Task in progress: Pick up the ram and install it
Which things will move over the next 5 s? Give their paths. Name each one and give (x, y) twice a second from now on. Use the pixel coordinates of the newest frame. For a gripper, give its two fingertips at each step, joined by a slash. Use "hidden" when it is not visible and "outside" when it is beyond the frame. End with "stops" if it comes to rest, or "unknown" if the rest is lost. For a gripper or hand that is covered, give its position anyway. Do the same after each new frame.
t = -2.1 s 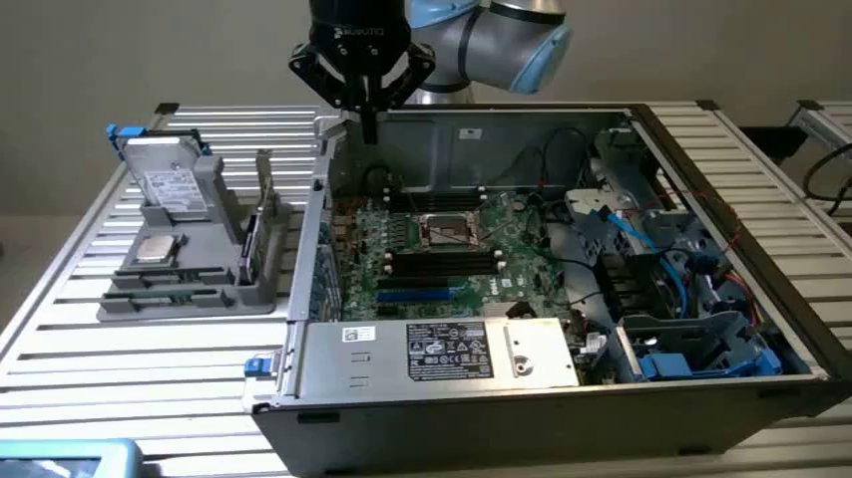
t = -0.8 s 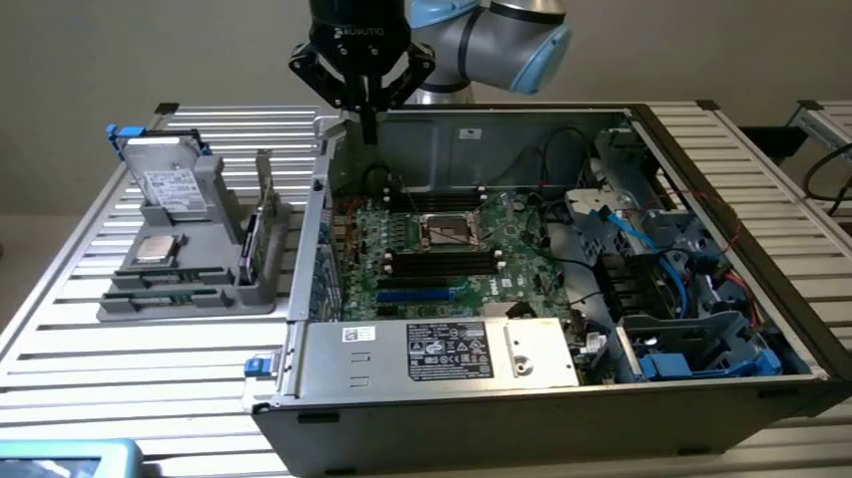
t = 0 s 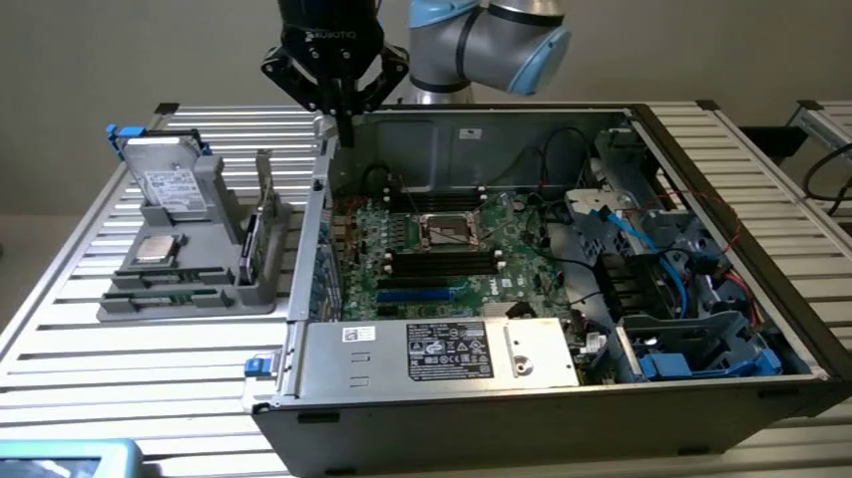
gripper: (347, 142)/(346, 142) (325, 146)/(324, 146) (303, 150)/(302, 150) (280, 152)/(279, 152) (257, 154)/(257, 154) (235, 157)/(234, 157) (213, 160)/(213, 160) (191, 164)/(191, 164) (170, 167)/(170, 167) (154, 169)/(154, 169) (149, 173)/(149, 173)

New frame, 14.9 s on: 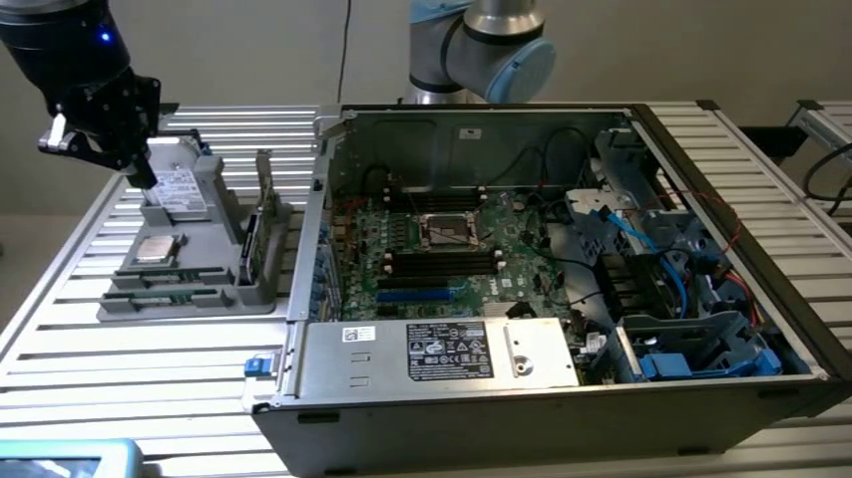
gripper: (145, 185)/(145, 185) (146, 185)/(145, 185) (147, 185)/(147, 185) (148, 185)/(148, 185) (148, 185)/(148, 185) (148, 185)/(148, 185) (148, 180)/(143, 191) (141, 183)/(134, 200) (142, 191)/(135, 208) (144, 199)/(137, 216) (146, 206)/(139, 223)

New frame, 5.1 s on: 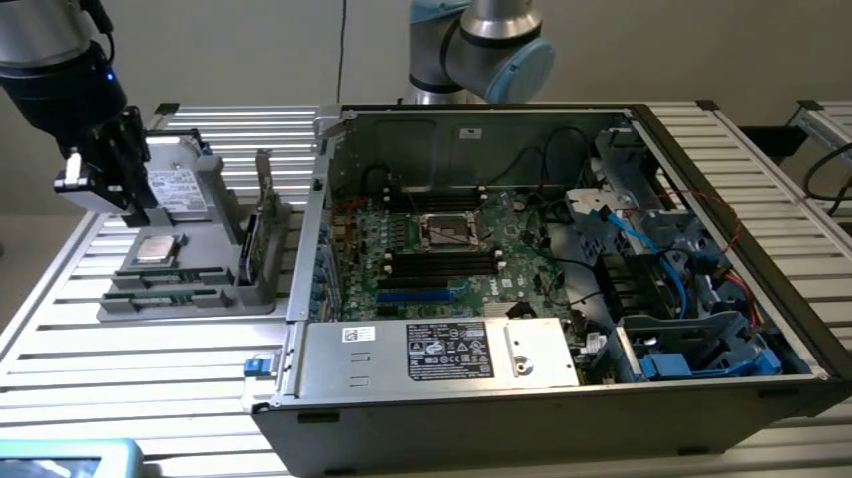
gripper: (146, 207)/(139, 224) (147, 213)/(139, 230) (151, 218)/(143, 235) (153, 227)/(145, 244) (155, 236)/(148, 253) (158, 243)/(151, 260) (160, 249)/(154, 267) (163, 256)/(156, 273) (166, 262)/(159, 280) (168, 267)/(162, 285) (171, 272)/(165, 290)

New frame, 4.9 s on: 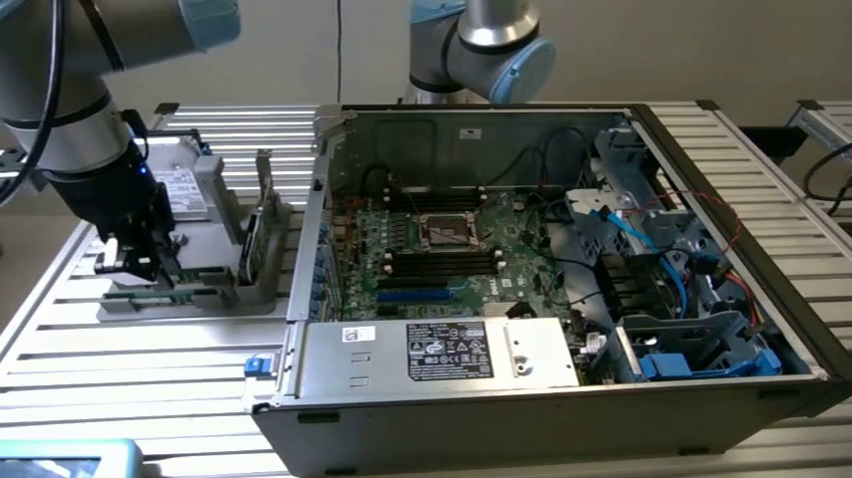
gripper: (171, 271)/(164, 289) (172, 274)/(166, 291) (174, 275)/(167, 293) (175, 278)/(169, 295) (177, 280)/(171, 298) (178, 283)/(173, 300) (179, 284)/(174, 302) (180, 285)/(174, 303) (180, 286)/(174, 304) (181, 287)/(175, 304) (179, 292)/(177, 296)

